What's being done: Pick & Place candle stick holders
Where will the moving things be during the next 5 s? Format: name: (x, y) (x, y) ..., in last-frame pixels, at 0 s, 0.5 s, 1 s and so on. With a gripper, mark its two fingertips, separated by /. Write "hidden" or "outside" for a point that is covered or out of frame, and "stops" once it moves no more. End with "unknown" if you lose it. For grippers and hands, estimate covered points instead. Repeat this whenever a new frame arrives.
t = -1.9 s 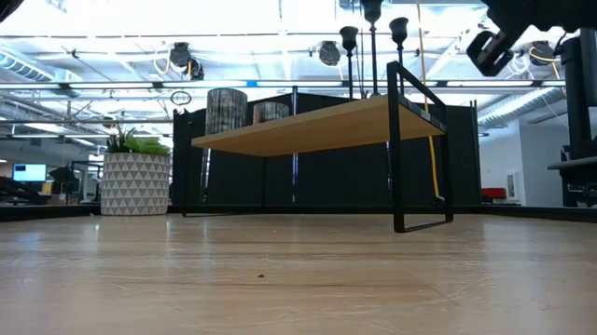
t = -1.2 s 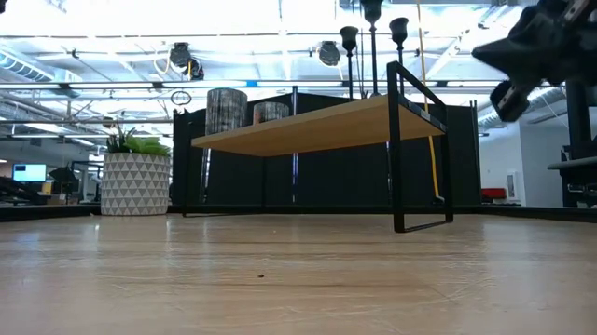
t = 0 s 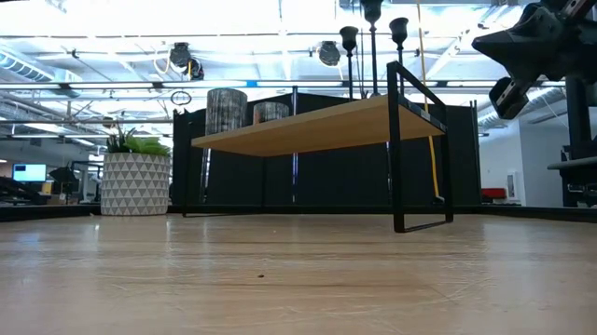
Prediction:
gray cylindrical candle holder with orange label: hidden hidden hidden hidden hidden (166, 20) (270, 34) (278, 69) (279, 86) (280, 93) (282, 99)
robot's left gripper: outside outside outside outside outside (139, 20)/(139, 20) (253, 37)/(253, 37) (257, 72)/(257, 72) (259, 82)/(259, 82) (259, 88)/(259, 88) (262, 98)/(262, 98)

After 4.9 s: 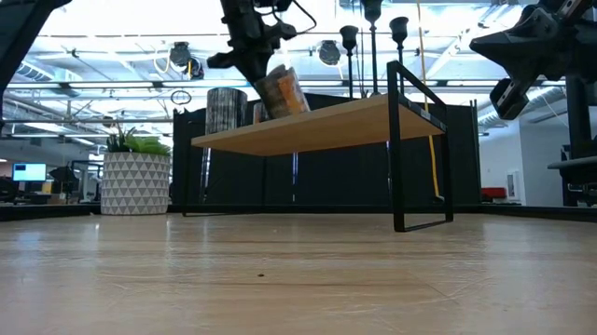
robot's left gripper: (262, 93)/(262, 93) (261, 102)/(261, 102) (265, 101)/(267, 100) (274, 70)/(276, 69) (286, 74)/(288, 73) (286, 90)/(288, 89) (293, 100)/(295, 99) (279, 52)/(281, 50) outside (226, 14)/(227, 10) (176, 46)/(176, 42)
robot's right gripper: (469, 56)/(469, 56) (469, 56)/(469, 56) (469, 56)/(469, 56) (469, 56)/(469, 56) (469, 55)/(469, 55) (469, 54)/(469, 55) (469, 54)/(469, 55) (469, 54)/(469, 55) (487, 42)/(487, 42) (501, 45)/(500, 45) (500, 45)/(500, 45)

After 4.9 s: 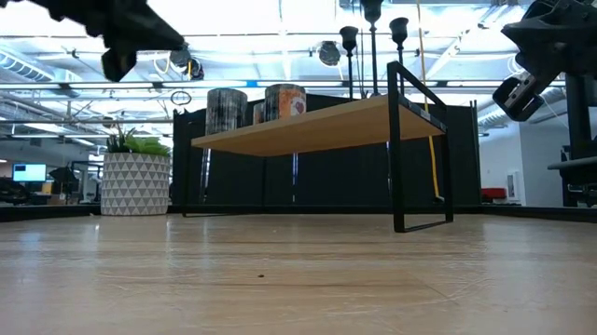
robot's left gripper: (186, 46)/(186, 42) (152, 57)/(151, 53) (143, 66)/(142, 63) (150, 100)/(149, 97) (149, 105)/(148, 103) (149, 106)/(148, 104) (149, 106)/(148, 104) (150, 100)/(149, 98) stops
robot's right gripper: (500, 45)/(500, 45) (493, 38)/(492, 39) (494, 25)/(494, 25) (494, 29)/(494, 29) (533, 5)/(533, 6) (487, 82)/(487, 82) stops

